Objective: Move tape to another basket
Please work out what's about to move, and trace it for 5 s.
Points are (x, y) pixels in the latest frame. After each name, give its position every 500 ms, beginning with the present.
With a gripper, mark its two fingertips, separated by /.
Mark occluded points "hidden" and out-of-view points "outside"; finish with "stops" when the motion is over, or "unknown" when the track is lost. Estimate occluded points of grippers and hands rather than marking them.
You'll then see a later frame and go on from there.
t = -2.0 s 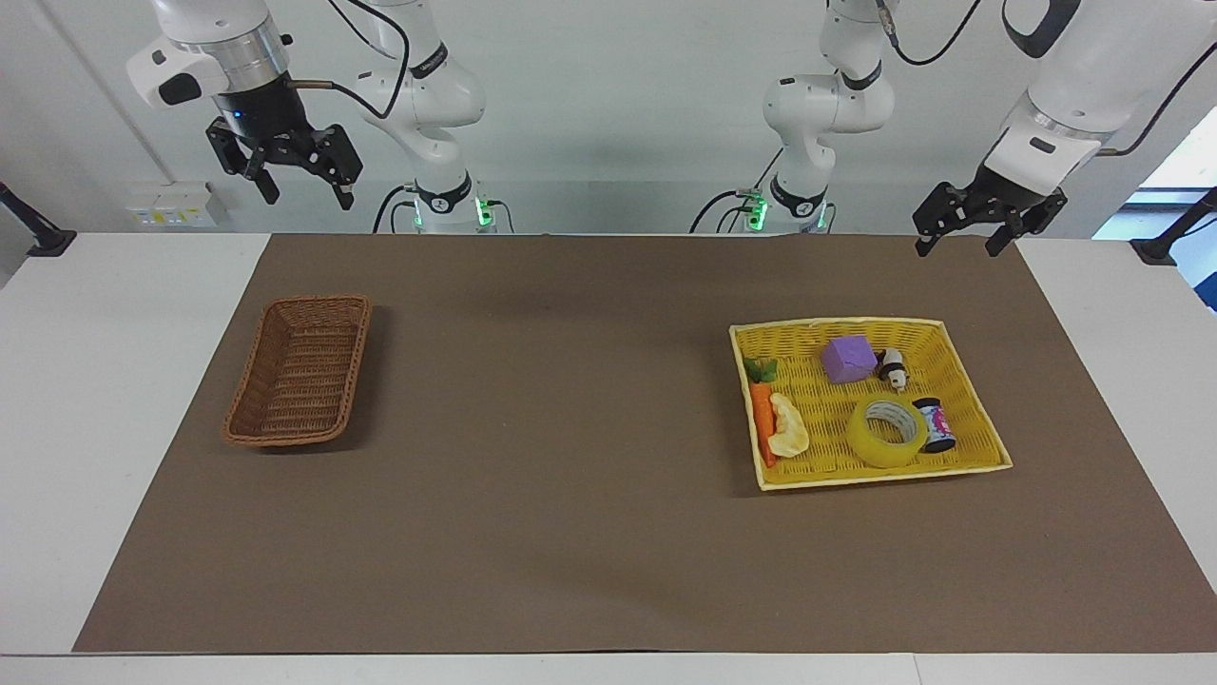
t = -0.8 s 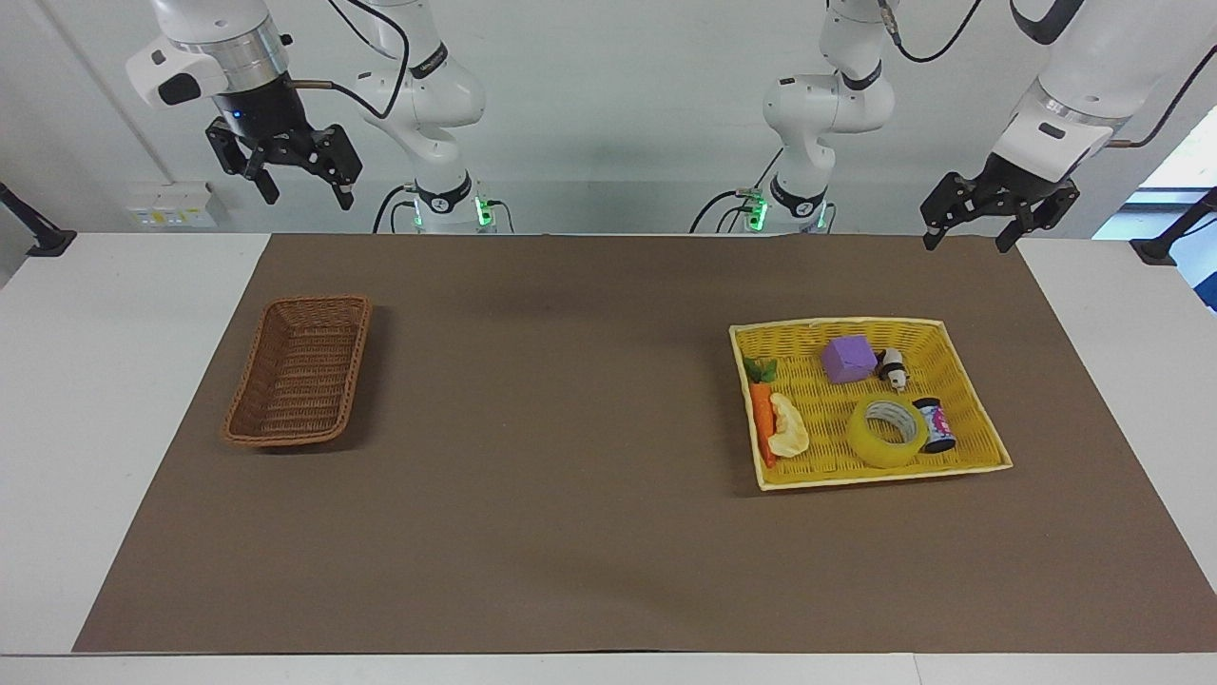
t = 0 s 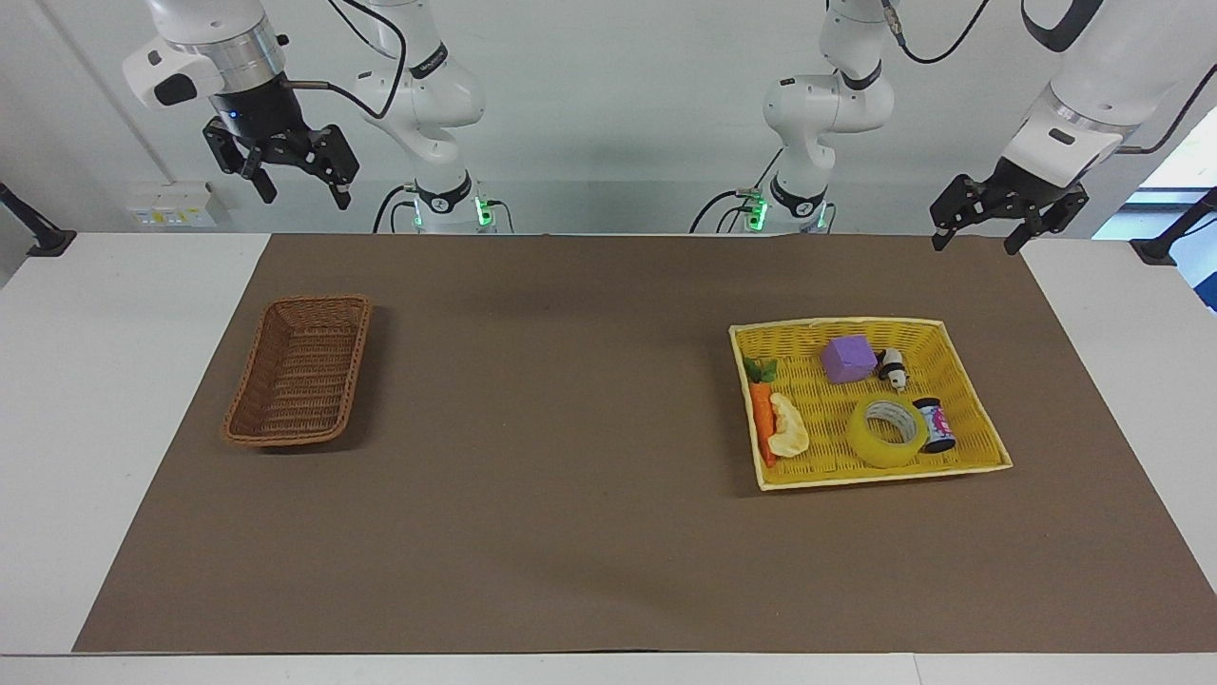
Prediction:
yellow tape roll: (886, 432) (886, 432) (886, 432) (886, 432) (886, 432) (886, 432) (886, 432) (878, 419) (886, 404) (872, 365) (762, 336)
robot's left gripper: (942, 245)/(1010, 248) (943, 261)/(1011, 273) (934, 298)/(1000, 311) (921, 350)/(985, 363) (904, 399)/(951, 408) (896, 417)/(930, 424) (891, 421)/(922, 428) (897, 429)/(910, 432) (924, 397)/(938, 399) (900, 370)/(913, 369) (784, 349)/(797, 348)
robot's right gripper: (274, 197)/(343, 203) (273, 197)/(342, 203) (273, 197)/(342, 203) (273, 197)/(342, 203) (273, 197)/(342, 203) (273, 197)/(342, 203) (273, 197)/(342, 203) (273, 197)/(342, 203) (278, 194)/(347, 200) (306, 198)/(373, 197) (405, 245)/(468, 237)

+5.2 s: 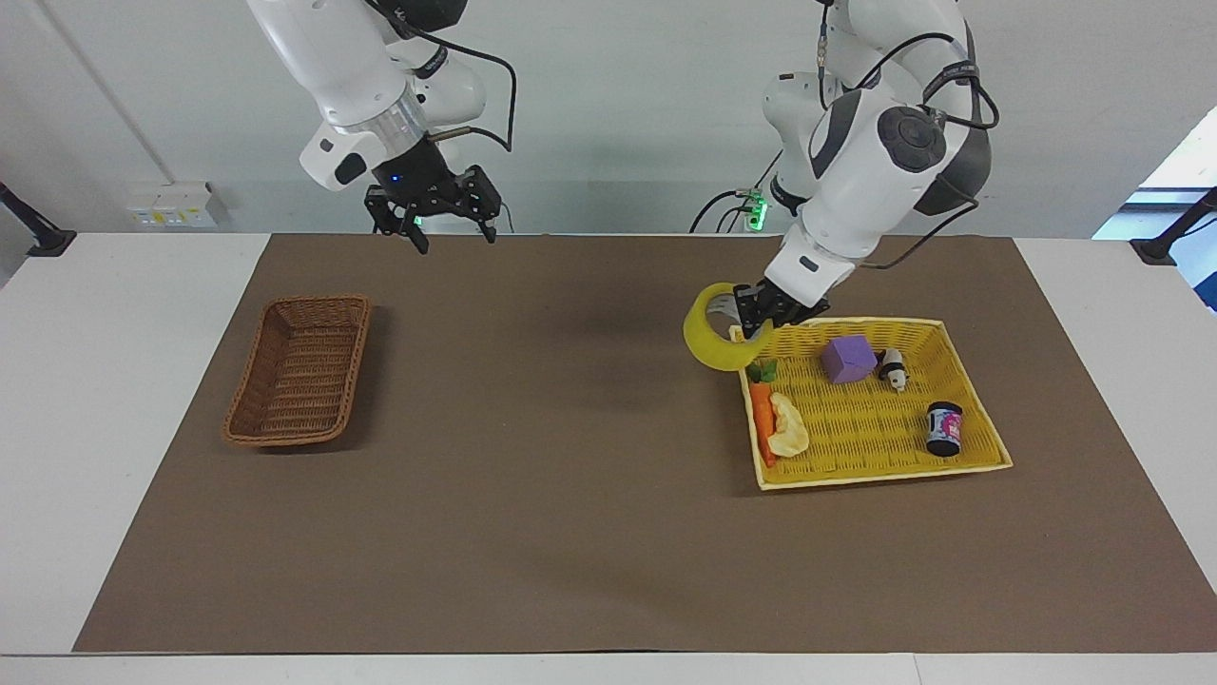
yellow tape roll: (724, 327) (635, 292) (574, 277) (549, 266) (543, 266) (540, 261) (520, 264) (434, 295) (330, 333) (309, 347) (300, 360)
robot's left gripper: (745, 334)/(758, 334) (641, 302)/(653, 304) (574, 283)/(585, 287) (562, 276)/(573, 280) (557, 277)/(568, 281) (553, 254)/(587, 270) (606, 271)/(649, 287) (742, 308)/(785, 308) (863, 324)/(915, 324) (940, 277)/(1007, 278) (951, 234)/(1022, 238)
robot's right gripper: (431, 248)/(493, 237) (499, 259)/(554, 245) (511, 264)/(562, 251) (499, 267)/(550, 255) (521, 263)/(542, 258) (530, 263)/(530, 263) (521, 266)/(521, 266) (414, 265)/(414, 265) (313, 328)/(313, 328) (306, 354)/(306, 354) (291, 361)/(307, 359)

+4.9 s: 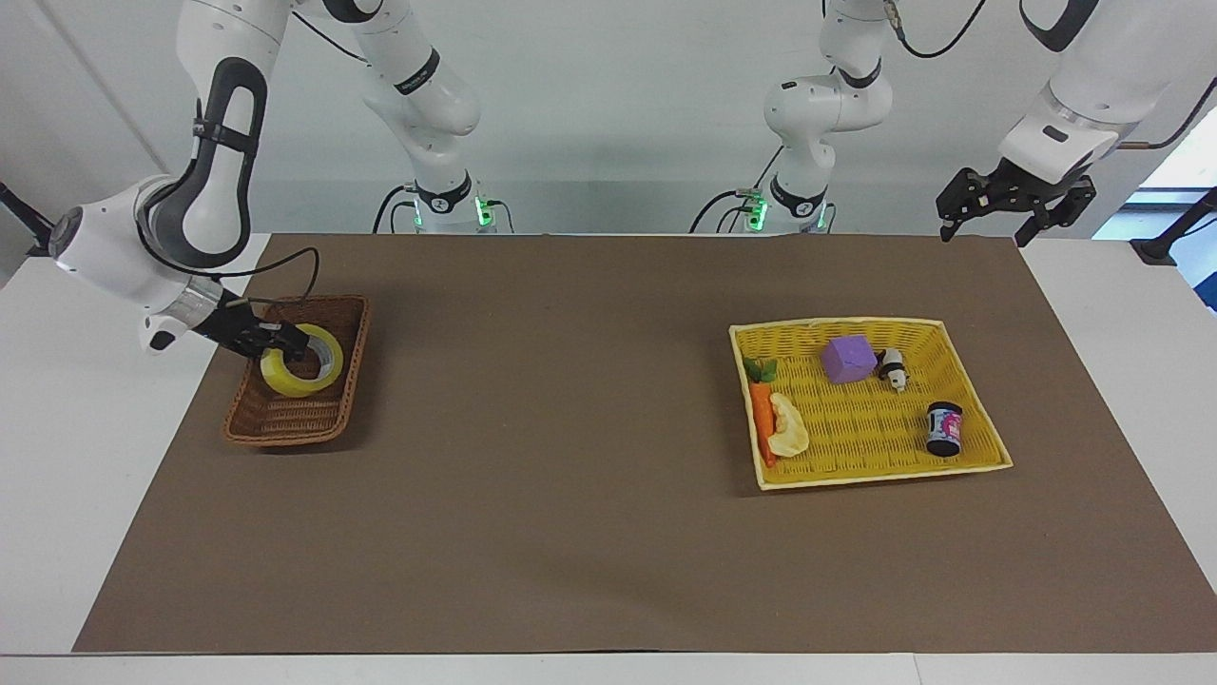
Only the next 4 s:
robot's right gripper: (295, 361)/(306, 359) (270, 362)/(308, 355) (269, 354)/(321, 349) (252, 337)/(312, 334) (293, 285)/(353, 291) (330, 248)/(391, 257) (269, 177)/(337, 188) (283, 195)/(351, 205) (284, 195)/(351, 204)

